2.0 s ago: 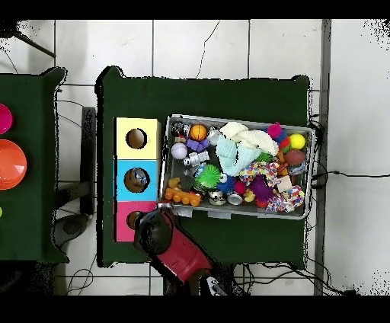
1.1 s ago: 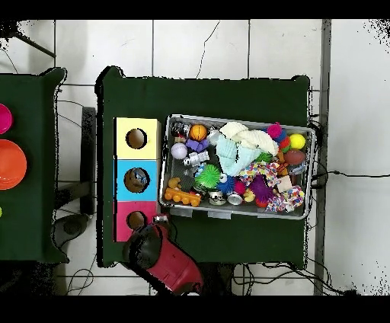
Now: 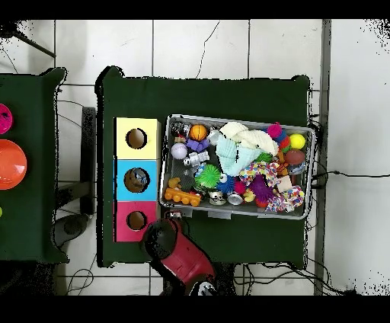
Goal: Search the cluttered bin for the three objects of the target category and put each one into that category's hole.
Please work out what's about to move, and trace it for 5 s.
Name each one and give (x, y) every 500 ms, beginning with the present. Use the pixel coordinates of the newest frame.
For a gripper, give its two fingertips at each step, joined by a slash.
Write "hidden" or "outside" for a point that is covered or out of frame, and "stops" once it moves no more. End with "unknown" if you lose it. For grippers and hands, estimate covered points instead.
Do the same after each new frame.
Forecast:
gripper: (180, 217)/(181, 228) (184, 214)/(184, 226) (181, 213)/(182, 225) (178, 213)/(179, 224) (175, 213)/(177, 224) (174, 213)/(175, 224) (168, 213)/(170, 225) (173, 207)/(176, 220) (182, 196)/(185, 210) (190, 182)/(192, 195) (189, 168)/(192, 181)

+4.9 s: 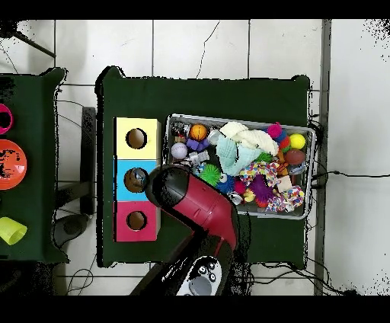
gripper: (189, 170)/(192, 183) (189, 159)/(192, 172) (190, 151)/(193, 164) (200, 139)/(203, 151) (203, 139)/(205, 151) (188, 145)/(191, 157) (185, 153)/(187, 164) (192, 160)/(194, 172) (197, 168)/(199, 180) (192, 168)/(194, 180) (190, 169)/(192, 181)

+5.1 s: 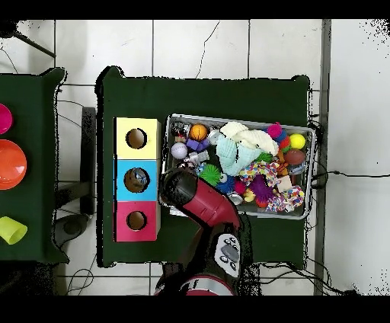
gripper: (190, 169)/(192, 181) (191, 167)/(193, 179) (191, 166)/(193, 178) (190, 170)/(192, 182) (196, 168)/(198, 180) (198, 163)/(200, 175) (198, 160)/(200, 172) (198, 160)/(200, 172) (199, 159)/(201, 171) (200, 158)/(201, 170) (193, 162)/(195, 173)

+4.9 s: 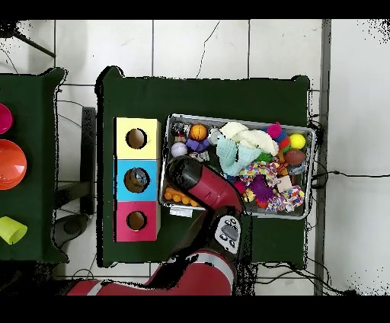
crushed blue and white can: hidden hidden hidden hidden (199, 174) (199, 174) (199, 174) (197, 174) (191, 174) (191, 174) (187, 175)
gripper: (194, 162)/(196, 173) (192, 162)/(194, 173) (192, 162)/(194, 173) (189, 162)/(191, 174) (188, 169)/(190, 180) (191, 176)/(192, 188) (195, 179)/(196, 190) (192, 179)/(193, 185) (188, 180)/(189, 185) (188, 180)/(189, 184) (184, 180)/(185, 185)

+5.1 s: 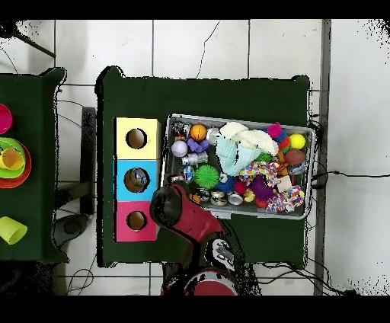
crushed blue and white can: (186, 175) (187, 180) (192, 188) (190, 201) (182, 214) (168, 223) (162, 224) (151, 224) (143, 226) (143, 223) (141, 228)
gripper: (184, 180)/(185, 185) (184, 185)/(186, 190) (192, 193)/(193, 198) (188, 208)/(189, 213) (181, 221)/(182, 225) (166, 232)/(167, 236) (161, 232)/(162, 236) (154, 231)/(155, 235) (138, 236)/(139, 240) (141, 233)/(141, 237) (139, 229)/(139, 232)

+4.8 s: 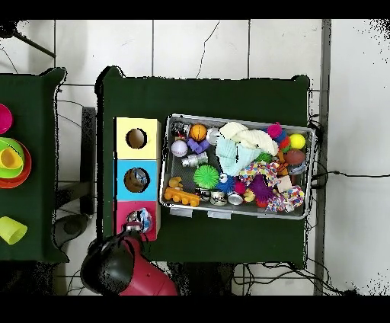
crushed blue and white can: (142, 220) (137, 247) (133, 269) (138, 257) (143, 247) (150, 233) (151, 216) (148, 201) (144, 187) (142, 180) (141, 179)
gripper: (139, 229)/(139, 232) (134, 248)/(134, 249) (128, 286)/(128, 286) (134, 270)/(134, 270) (139, 258)/(139, 258) (148, 244)/(148, 244) (149, 223)/(149, 223) (147, 210)/(147, 210) (139, 196)/(139, 196) (136, 188)/(136, 188) (135, 188)/(135, 188)

